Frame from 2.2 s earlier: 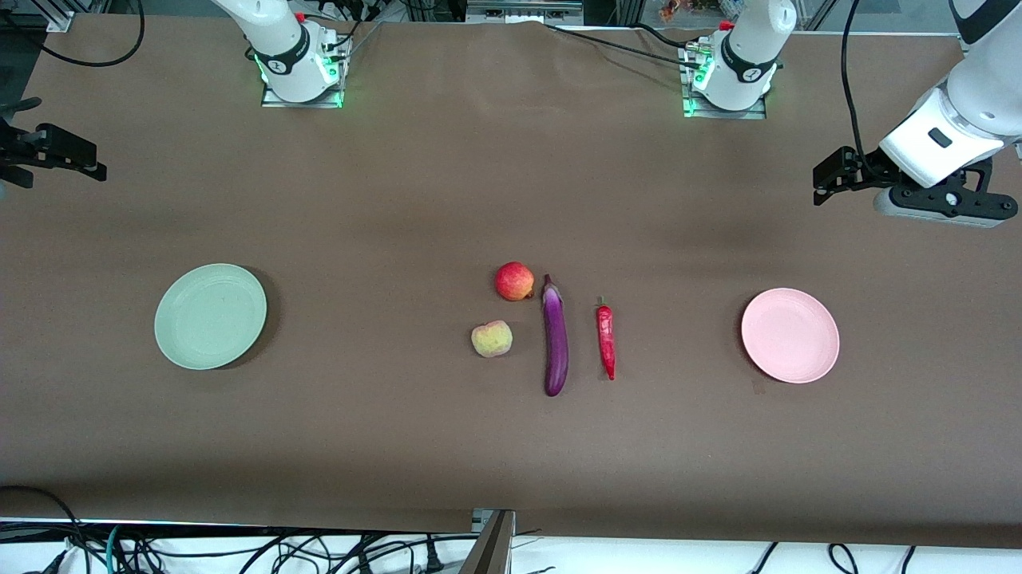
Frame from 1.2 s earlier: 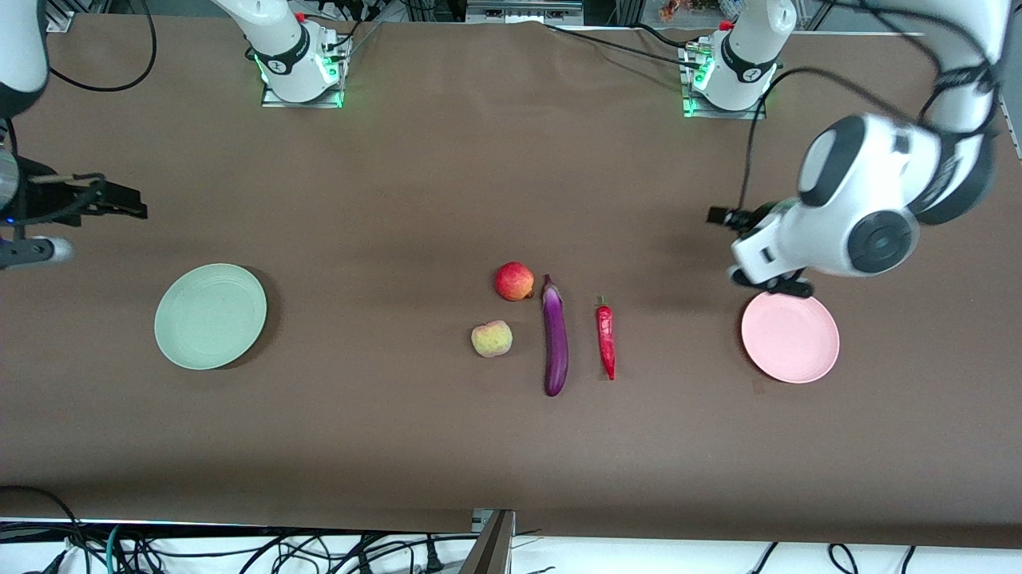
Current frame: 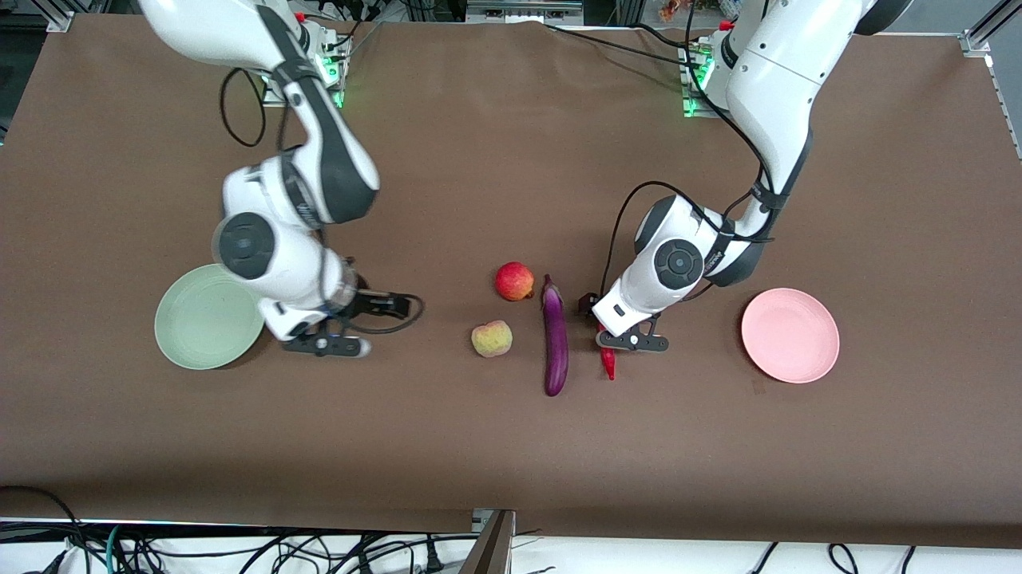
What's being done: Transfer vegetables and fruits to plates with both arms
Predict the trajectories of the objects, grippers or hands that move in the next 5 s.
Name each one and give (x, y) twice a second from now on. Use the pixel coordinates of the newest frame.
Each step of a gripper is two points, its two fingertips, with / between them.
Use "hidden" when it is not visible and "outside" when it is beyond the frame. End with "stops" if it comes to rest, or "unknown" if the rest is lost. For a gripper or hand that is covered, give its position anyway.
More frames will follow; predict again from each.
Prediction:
yellow-pink peach: (492, 338) (492, 338) (492, 338) (492, 338) (492, 338) (492, 338) (472, 337) (366, 332) (226, 319) (192, 317) (196, 328)
red chili pepper: (607, 340) (612, 341) (626, 343) (712, 349) (770, 351) (778, 347) (779, 341) hidden (771, 322) stops
robot's left gripper: (588, 312)/(628, 317) (599, 316)/(619, 318) (622, 316)/(635, 318) (729, 315)/(743, 318) (773, 322)/(787, 327) (786, 319)/(800, 323) (782, 313)/(809, 320) (732, 305)/(781, 317) (614, 310)/(659, 318) (553, 335)/(593, 333) (539, 333)/(577, 333)
robot's right gripper: (348, 312)/(396, 315) (422, 321)/(466, 327) (452, 334)/(493, 338) (463, 334)/(505, 337) (468, 338)/(509, 341) (473, 342)/(512, 343) (467, 347)/(504, 348) (326, 333)/(368, 328) (175, 321)/(216, 319) stops

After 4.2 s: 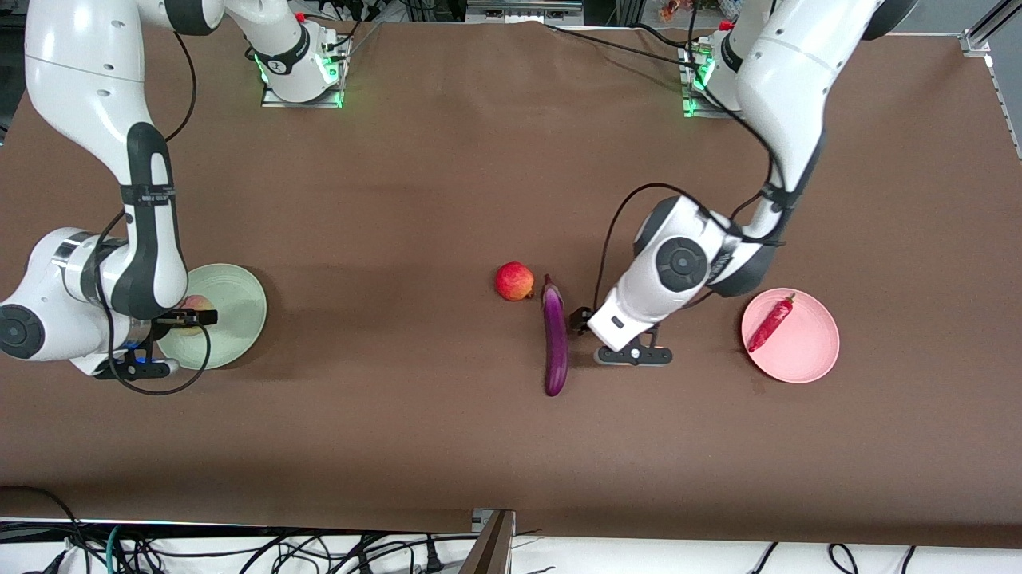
red pomegranate: (514, 281) (514, 281) (514, 281) (514, 281) (514, 281) (514, 281) (514, 281) (514, 281) (514, 281) (506, 286) (399, 295)
yellow-pink peach: (190, 316) (194, 317) (196, 337) stops
purple eggplant: (554, 336) (554, 336) (554, 336) (608, 339) (666, 339) (730, 335) (794, 330) (817, 329) stops
robot's left gripper: (582, 328)/(625, 331) (546, 334)/(587, 333) (541, 333)/(568, 333) (569, 341)/(585, 341) (674, 322)/(691, 326) (797, 326)/(813, 334) (816, 322)/(831, 330) (809, 317)/(841, 336) (798, 315)/(839, 341) (780, 316)/(822, 345) (764, 307)/(812, 335)
robot's right gripper: (172, 317)/(211, 316) (174, 317)/(212, 318) (185, 323)/(230, 319) (282, 317)/(327, 315) (389, 304)/(433, 311) (467, 291)/(510, 298) (486, 285)/(529, 291) (491, 286)/(532, 292) (496, 282)/(534, 288) (490, 288)/(524, 293) (377, 297)/(416, 302)

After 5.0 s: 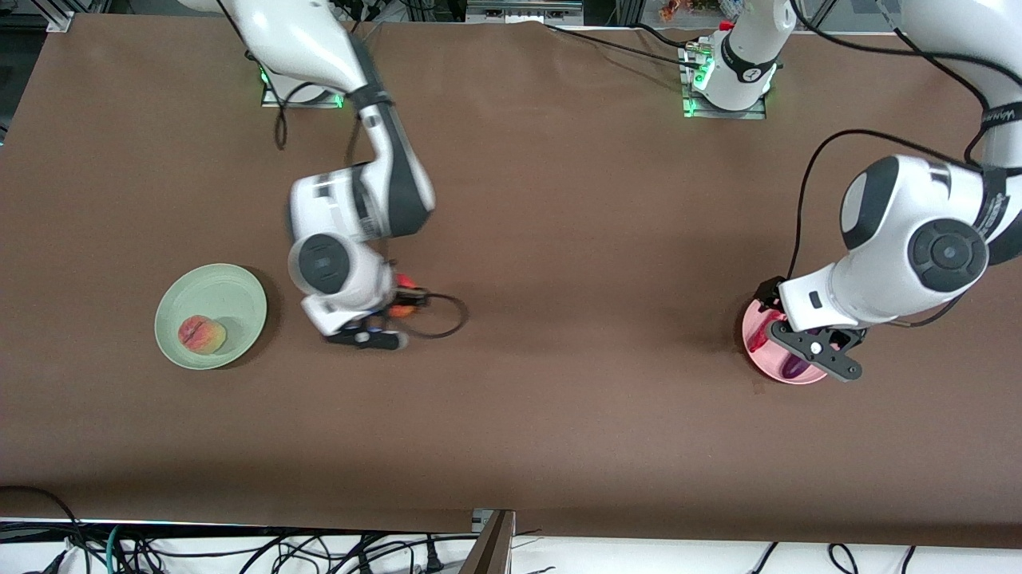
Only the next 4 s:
red pomegranate: (399, 295) (248, 301) (241, 303) (236, 304) stops
robot's left gripper: (764, 307)/(812, 335) (784, 246)/(848, 264) (818, 234)/(886, 246) (820, 224)/(883, 231) (820, 216)/(883, 224) stops
robot's right gripper: (377, 297)/(416, 302) (227, 306)/(266, 307) (202, 304)/(239, 305) (199, 312)/(242, 313) (168, 294)/(215, 295) (135, 282)/(186, 282) (105, 230)/(162, 235) (101, 166)/(163, 167) (80, 157)/(144, 159)

